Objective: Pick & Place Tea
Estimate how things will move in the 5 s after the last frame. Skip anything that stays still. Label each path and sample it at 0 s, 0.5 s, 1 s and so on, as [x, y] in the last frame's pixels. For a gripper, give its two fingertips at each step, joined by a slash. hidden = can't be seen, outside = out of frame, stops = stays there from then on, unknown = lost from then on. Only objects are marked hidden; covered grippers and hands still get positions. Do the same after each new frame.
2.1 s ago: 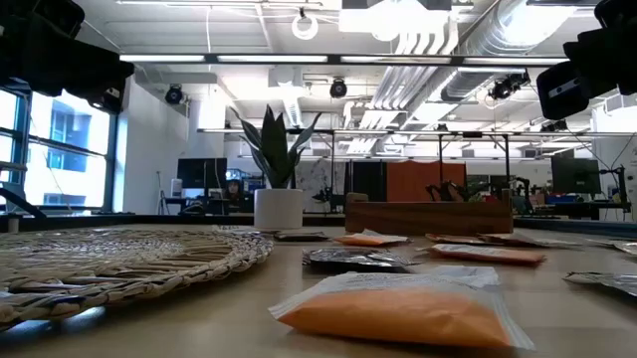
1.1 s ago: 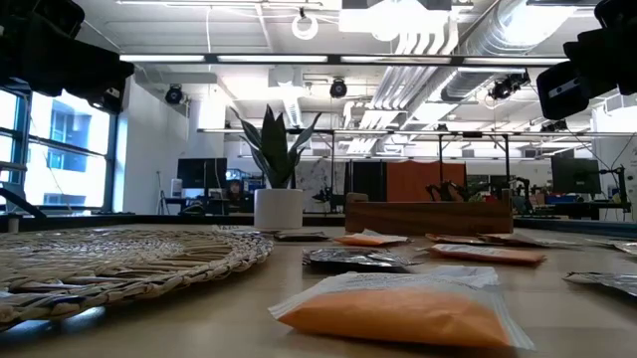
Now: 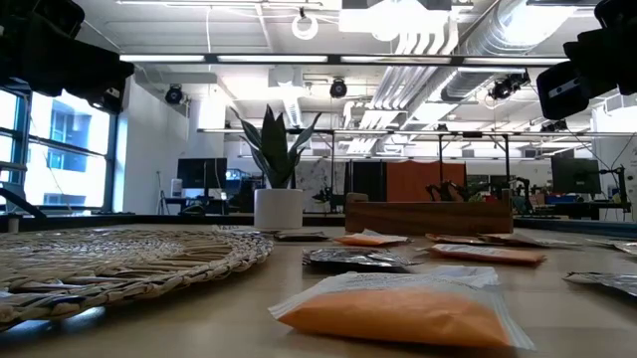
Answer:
yellow tea packet: [617, 244] [617, 244] [617, 244] [617, 244] [617, 244] [617, 244] [617, 244] [617, 244] [618, 244] [622, 245] [601, 232]
robot's left gripper: [132, 68]/[119, 59] [132, 68]/[119, 59] [132, 68]/[119, 59] [133, 59]/[120, 50] [137, 64]/[126, 56] [153, 68]/[146, 60] [157, 44]/[152, 36] [158, 50]/[153, 41] stops
robot's right gripper: [579, 43]/[568, 50] [580, 43]/[568, 51] [579, 43]/[568, 50] [580, 43]/[568, 50] [561, 19]/[552, 27] outside/[528, 0] outside/[495, 5] [590, 158]/[579, 163] [620, 210]/[612, 206] [618, 246]/[615, 240] [624, 255]/[623, 254]

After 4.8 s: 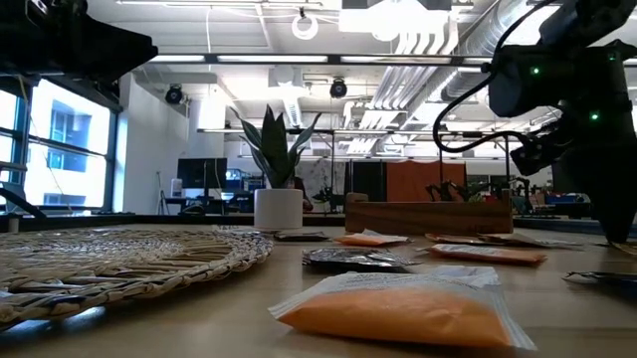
yellow tea packet: [622, 245] [569, 213] [449, 142] [468, 178] [477, 197] hidden hidden hidden hidden hidden hidden
yellow tea packet: [633, 250] [634, 250] [635, 251] [635, 251] [635, 251] [635, 251] [635, 251] [633, 252] [630, 253] [627, 255] [571, 231]
robot's left gripper: [158, 50]/[152, 41] [158, 50]/[152, 42] [158, 50]/[153, 42] [158, 50]/[153, 42] [158, 50]/[153, 41] [158, 49]/[153, 41] [158, 50]/[153, 41] [160, 53]/[154, 43] [205, 65]/[204, 61] [220, 71]/[222, 68] [218, 75]/[219, 72]
robot's right gripper: [630, 255]/[629, 250] [582, 226]/[582, 226] [442, 126]/[442, 126] [463, 172]/[463, 172] [474, 181]/[475, 179] [455, 162]/[458, 159] [524, 152]/[521, 157] outside outside outside [591, 241]/[590, 241]

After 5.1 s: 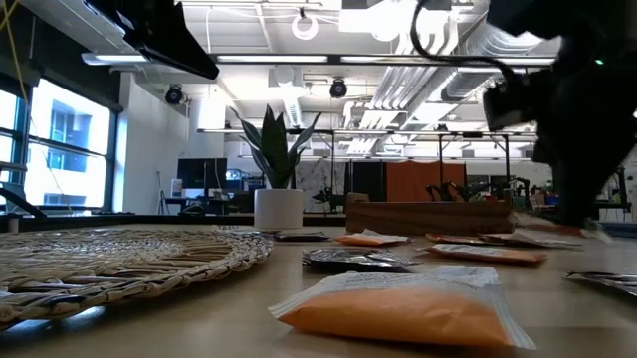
yellow tea packet: [560, 227] [506, 187] [475, 170] [478, 188] [481, 202] [481, 202] [481, 202] [481, 202] [481, 202] [481, 202] [466, 201]
orange-yellow tea packet: [462, 239] [462, 239] [462, 239] [462, 239] [462, 239] [462, 239] [462, 239] [462, 239] [465, 239] [475, 240] [454, 242]
orange powder sachet: [530, 241] [530, 241] [530, 241] [530, 241] [530, 241] [530, 241] [530, 241] [530, 241] [532, 240] [550, 240] [573, 245]
robot's left gripper: [217, 75]/[219, 72] [217, 75]/[219, 72] [217, 75]/[219, 73] [217, 75]/[219, 73] [218, 81]/[219, 79] [226, 79]/[227, 76] [234, 68]/[236, 64] stops
robot's right gripper: [565, 223]/[565, 223] [475, 146]/[475, 146] [488, 162]/[488, 162] [488, 168]/[489, 164] [446, 132]/[447, 137] [453, 38]/[446, 67] [468, 72]/[454, 94] [450, 192]/[447, 190] [464, 240]/[460, 237] [483, 252]/[480, 251] [432, 211]/[431, 211]

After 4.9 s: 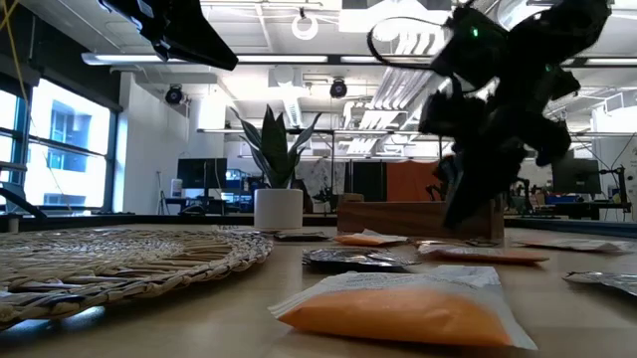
orange-yellow tea packet: [454, 242] [453, 242] [454, 240] [476, 225] [469, 172] [453, 158] [450, 180] [449, 198] [452, 198] [456, 199] [458, 199]
robot's right gripper: [444, 227]/[444, 227] [449, 199]/[446, 199] [482, 256]/[470, 250] [500, 259]/[498, 258] [461, 149]/[460, 149] [453, 143]/[453, 143] [454, 162]/[451, 160] [447, 167]/[439, 161] [426, 204]/[425, 203] [448, 191]/[447, 191] [462, 191]/[462, 191]

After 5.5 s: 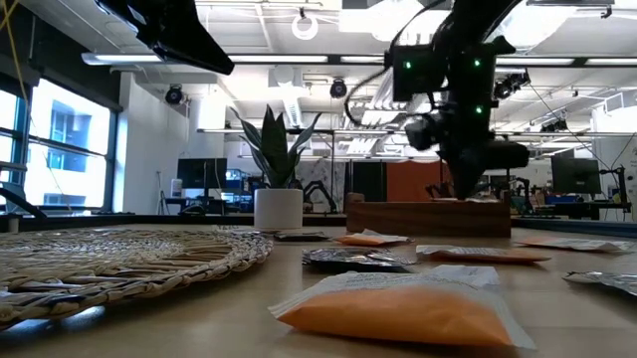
yellow tea packet: [479, 202] [483, 202] [487, 203] stops
wooden box: [429, 218] [434, 218] [439, 218] [444, 217] stops
robot's left gripper: [232, 70]/[234, 67] [232, 70]/[234, 67] [232, 70]/[234, 67] [232, 70]/[234, 67] [232, 70]/[234, 67] [232, 70]/[234, 67] [232, 70]/[233, 66] [233, 70]/[233, 66] [235, 94]/[235, 93] [267, 28]/[269, 25] [268, 29]/[271, 27]
robot's right gripper: [464, 198]/[464, 198] [474, 186]/[474, 186] [473, 204]/[473, 204] [476, 197]/[476, 197] [482, 198]/[482, 198] [473, 171]/[473, 171] [502, 115]/[501, 115] [618, 144]/[583, 154] outside outside outside

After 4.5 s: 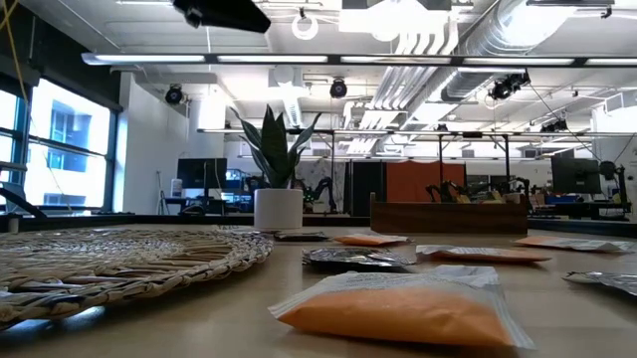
Mango Magic tea packet: hidden hidden hidden [486, 61] [485, 63] [489, 68] [487, 80] [481, 88] [482, 92] [477, 100] [446, 122]
robot's left gripper: [267, 28]/[269, 25] [268, 29]/[271, 27] [311, 39]/[309, 35] [387, 7]/outside [458, 31]/[458, 27] [454, 50]/[451, 47] [433, 73]/[429, 72] [442, 82]/[434, 82] [440, 79]/[439, 79] [435, 85]/[434, 85] [403, 116]/[403, 116]
robot's right gripper: outside outside [561, 138]/[559, 140] [471, 92]/[470, 93] [480, 79]/[480, 80] [479, 81]/[478, 82] [481, 115]/[481, 115] [474, 107]/[474, 108] [468, 108]/[466, 111] [453, 90]/[447, 100] [439, 83]/[435, 88]

